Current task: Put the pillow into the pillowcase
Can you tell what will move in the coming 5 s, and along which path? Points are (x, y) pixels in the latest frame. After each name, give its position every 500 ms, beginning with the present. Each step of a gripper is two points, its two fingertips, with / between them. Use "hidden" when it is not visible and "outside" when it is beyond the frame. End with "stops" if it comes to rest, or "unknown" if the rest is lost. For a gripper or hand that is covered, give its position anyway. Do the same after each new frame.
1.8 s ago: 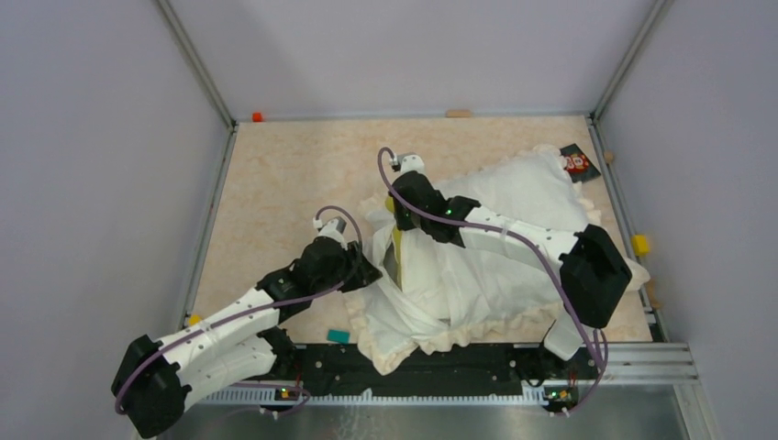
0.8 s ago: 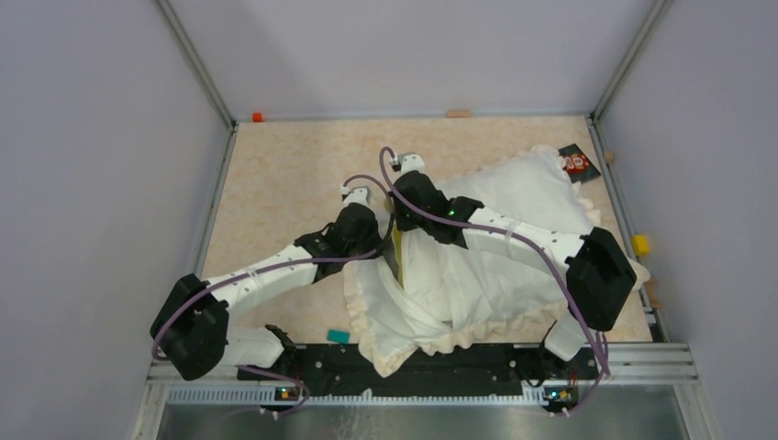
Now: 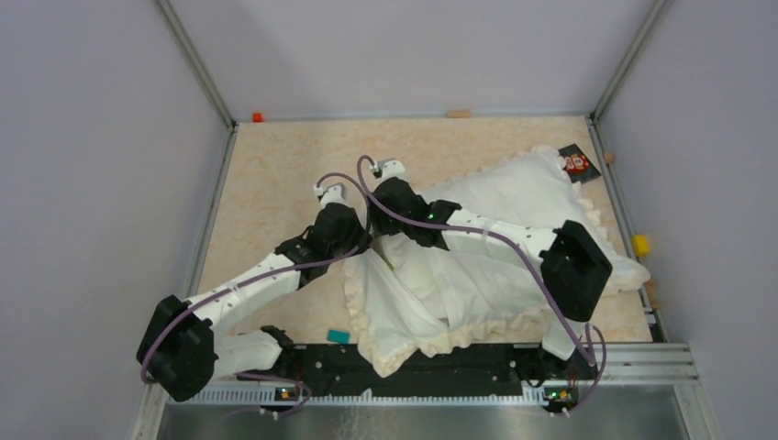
white ruffled pillowcase: (481, 258) (481, 258) (487, 252) (482, 248) (477, 243) (475, 236) (467, 236) stops
robot's left gripper: (370, 237)/(370, 237) (361, 234)/(361, 234) (380, 191)/(380, 191) (381, 198)/(381, 198) (395, 186)/(395, 186) (393, 185)/(413, 178) (383, 219)/(397, 214) (389, 220)/(405, 217) (388, 204)/(405, 203) (397, 201)/(397, 201) (384, 182)/(404, 183)
robot's right gripper: (374, 222)/(393, 215) (397, 227)/(398, 227) (392, 231)/(393, 230) (379, 205)/(392, 204) (407, 208)/(422, 208) (404, 206)/(419, 208) (417, 212)/(430, 212) (419, 223)/(423, 222) (427, 209)/(427, 209) (427, 216)/(428, 216) (427, 217)/(427, 217)

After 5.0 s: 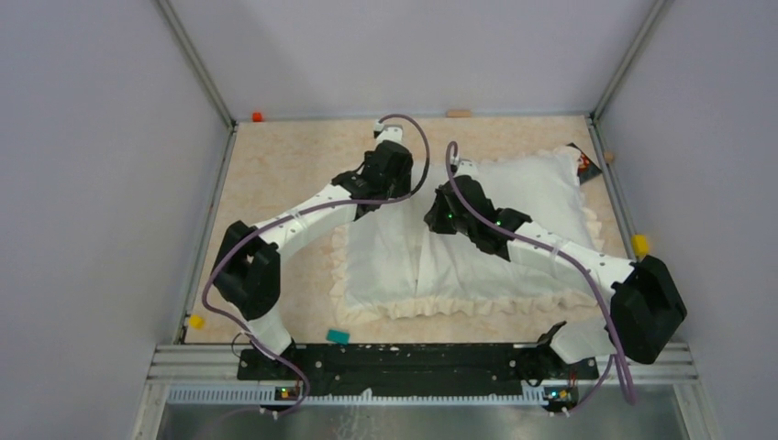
robot's left gripper: (383, 183)/(404, 184) (392, 183)/(392, 183) (422, 190)/(422, 190) (417, 198)/(417, 198) (405, 193)/(422, 189) (385, 208)/(387, 208) (411, 262)/(413, 262) (373, 244)/(387, 244) (353, 225)/(382, 225) (351, 205)/(385, 207) (346, 199)/(382, 200)
robot's right gripper: (427, 217)/(427, 217) (426, 216)/(426, 216) (425, 210)/(426, 210) (421, 210)/(422, 210) (419, 215)/(419, 215) (416, 213)/(417, 213) (407, 223)/(408, 223) (396, 227)/(408, 228) (395, 188)/(416, 188) (403, 183)/(435, 182) (426, 179)/(461, 178)

